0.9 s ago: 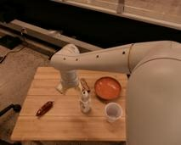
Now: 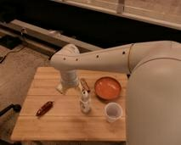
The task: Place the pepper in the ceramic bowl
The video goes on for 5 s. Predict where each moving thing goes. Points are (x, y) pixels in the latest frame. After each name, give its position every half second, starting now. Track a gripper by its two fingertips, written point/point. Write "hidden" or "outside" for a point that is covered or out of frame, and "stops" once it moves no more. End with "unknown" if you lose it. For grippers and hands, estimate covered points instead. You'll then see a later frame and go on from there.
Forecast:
robot's right gripper: (64, 95)/(82, 93) (64, 95)/(82, 93) (64, 95)/(82, 93) (63, 95)/(81, 94) (49, 98)/(67, 97) (41, 102)/(59, 101) (38, 106)/(55, 105) (38, 108)/(54, 108) (37, 108)/(53, 107) (36, 109)/(52, 108) (39, 110)/(55, 110)

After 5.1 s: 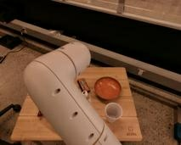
dark red pepper: (46, 109) (46, 107) (45, 101) (54, 88) (68, 82) (83, 80) (92, 82) hidden hidden hidden (104, 88)
robot's right gripper: (39, 110)/(55, 110) (43, 110)/(50, 110) (44, 102)/(46, 102) (53, 89)/(55, 89) (68, 82)/(69, 82) (83, 82)/(84, 82) (92, 84)/(93, 84) (98, 85)/(99, 86) (95, 84)/(106, 88) (96, 82)/(112, 89) (100, 83)/(116, 90)

